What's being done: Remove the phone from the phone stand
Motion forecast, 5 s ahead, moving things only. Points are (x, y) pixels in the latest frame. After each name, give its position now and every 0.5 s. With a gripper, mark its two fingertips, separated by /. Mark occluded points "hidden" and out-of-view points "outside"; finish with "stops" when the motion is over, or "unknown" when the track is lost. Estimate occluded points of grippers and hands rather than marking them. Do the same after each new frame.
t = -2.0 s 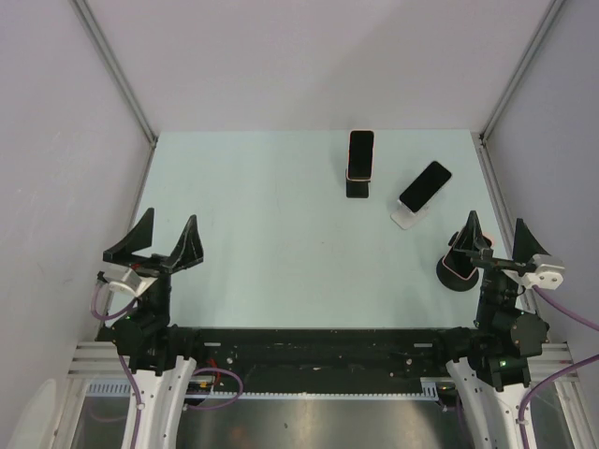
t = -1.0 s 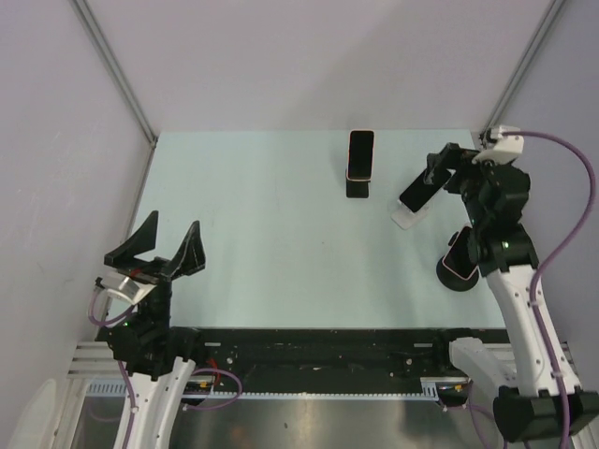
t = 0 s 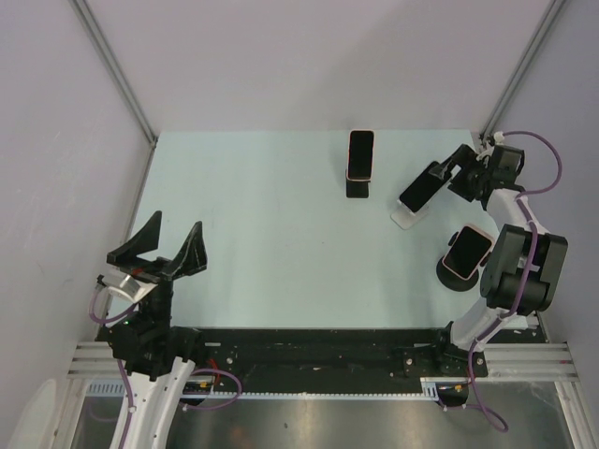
black phone: (425, 186) (426, 184) (413, 184) (376, 194) (342, 219) (331, 231) (329, 233) (328, 236) (327, 236) (322, 235) (299, 220)
robot's left gripper: (160, 210)/(198, 220) (160, 210)/(198, 220) (164, 208)/(201, 217) (197, 192)/(230, 197) (262, 214)/(290, 226) (294, 227)/(323, 240) (307, 237)/(336, 251) (308, 239)/(337, 254) (310, 242)/(339, 256) (312, 245)/(337, 257) (280, 225)/(305, 233)
robot's right gripper: (432, 170)/(450, 185) (441, 174)/(443, 176) (450, 162)/(451, 162) (401, 167)/(402, 167) (352, 208)/(353, 208) (344, 215)/(345, 215) (341, 217)/(342, 217) (341, 218)/(342, 218) (341, 218)/(341, 218) (339, 219)/(343, 219) (368, 202)/(390, 200)

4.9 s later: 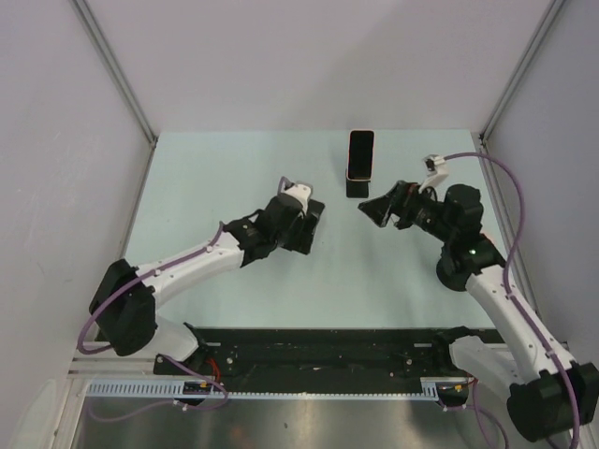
black phone: (306, 225) (245, 182) (205, 174) (193, 175) (190, 176) (188, 178) stops
robot's left gripper: (286, 230)/(311, 239) (229, 190)/(255, 192) (193, 187)/(217, 186) (185, 188)/(208, 188) (183, 188)/(206, 188) (182, 190)/(204, 191) (177, 193)/(199, 192) (172, 193)/(199, 193) (170, 194)/(197, 193) (169, 195)/(196, 194) (185, 158)/(216, 159)
robot's right gripper: (360, 204)/(381, 202) (395, 210)/(423, 207) (417, 216)/(451, 212) (414, 224)/(450, 218) (416, 224)/(453, 218) (417, 224)/(454, 219) (415, 226)/(452, 219) (415, 226)/(452, 219) (416, 226)/(453, 219) (416, 226)/(453, 219) (409, 225)/(444, 218)

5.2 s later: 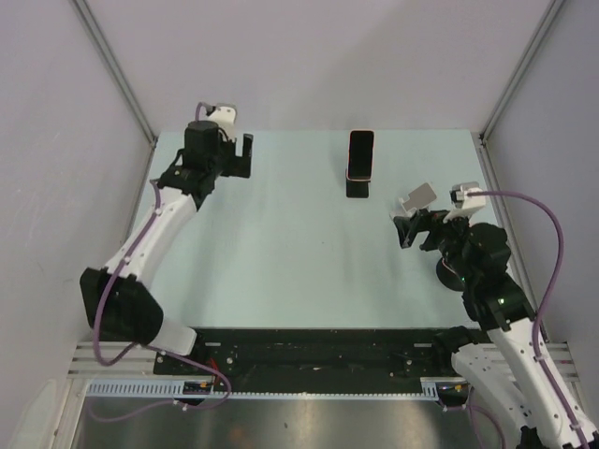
phone in pink case: (360, 155) (360, 155) (360, 155) (360, 155) (357, 155) (356, 155) (356, 150) (345, 170) (334, 206) (337, 209) (340, 212)
robot's left gripper: (213, 155)/(247, 160) (233, 196)/(266, 211) (239, 205)/(270, 221) (242, 208)/(272, 223) (242, 208)/(273, 224) (242, 208)/(273, 224) (242, 208)/(272, 223) (268, 210)/(298, 222) (310, 214)/(341, 232) (319, 222)/(351, 241) (317, 224)/(349, 241)
robot's right gripper: (395, 217)/(429, 212) (369, 181)/(395, 182) (364, 152)/(385, 154) (363, 130)/(381, 130) (363, 141)/(368, 141) (366, 143)/(367, 143) (373, 133)/(373, 133) (355, 156)/(356, 156) (348, 195)/(349, 195) (355, 202)/(356, 202) (357, 204)/(358, 204)

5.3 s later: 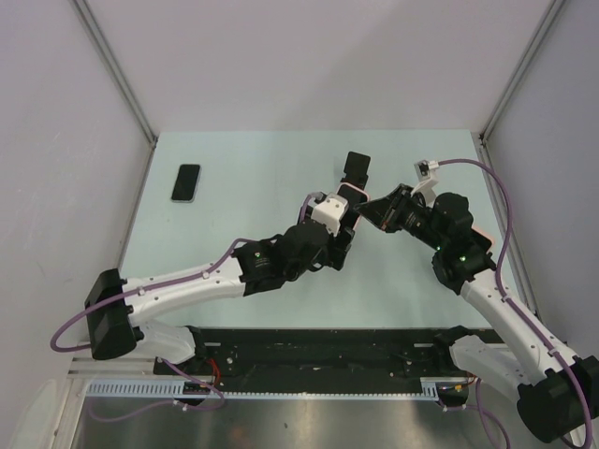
phone in pink case: (343, 214) (330, 209) (274, 186) (227, 182) (214, 184) stops
robot's left gripper: (323, 230)/(349, 244) (312, 226)/(338, 239) (251, 201)/(278, 208) (210, 194)/(235, 195) (200, 199)/(223, 199) stops
robot's right gripper: (356, 206)/(357, 206) (353, 204)/(369, 205) (398, 205)/(424, 207) (426, 217)/(464, 217) (437, 225)/(477, 229) (438, 224)/(477, 228) (436, 225)/(475, 228) (434, 225)/(473, 227) stops

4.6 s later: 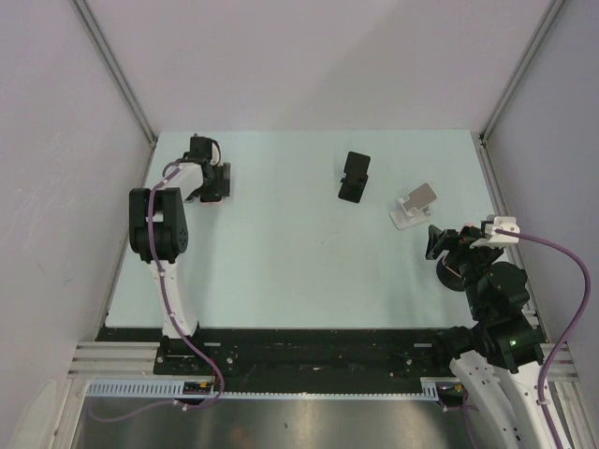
robot's left gripper: (200, 196)/(224, 197) (199, 196)/(223, 196) (198, 196)/(223, 196) (195, 196)/(222, 197) (205, 167)/(236, 168) (249, 204)/(280, 217) (233, 211)/(266, 222) (234, 209)/(267, 220) stops
robot's right gripper: (431, 225)/(470, 226) (431, 225)/(469, 226) (431, 225)/(469, 226) (431, 226)/(469, 226) (421, 221)/(457, 221) (392, 190)/(426, 196) (401, 182)/(431, 197) (415, 177)/(438, 196) (406, 179)/(430, 195) (416, 180)/(442, 198) (417, 189)/(433, 200)

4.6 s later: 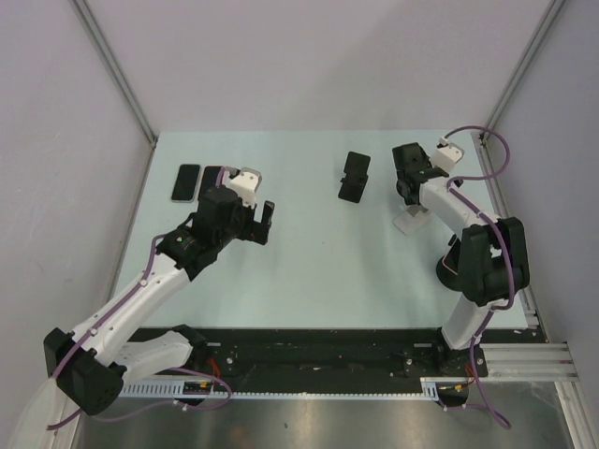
white phone stand: (416, 211) (411, 205) (383, 183) (372, 176) stops
robot's right gripper: (419, 182)/(443, 200) (414, 186)/(432, 197) (376, 163)/(396, 167) (358, 160)/(376, 159) (365, 159)/(384, 159) (364, 159)/(383, 160) (360, 164)/(384, 165) (365, 148)/(395, 151) (438, 146)/(476, 158) (462, 212)/(501, 230) (458, 232)/(494, 251)

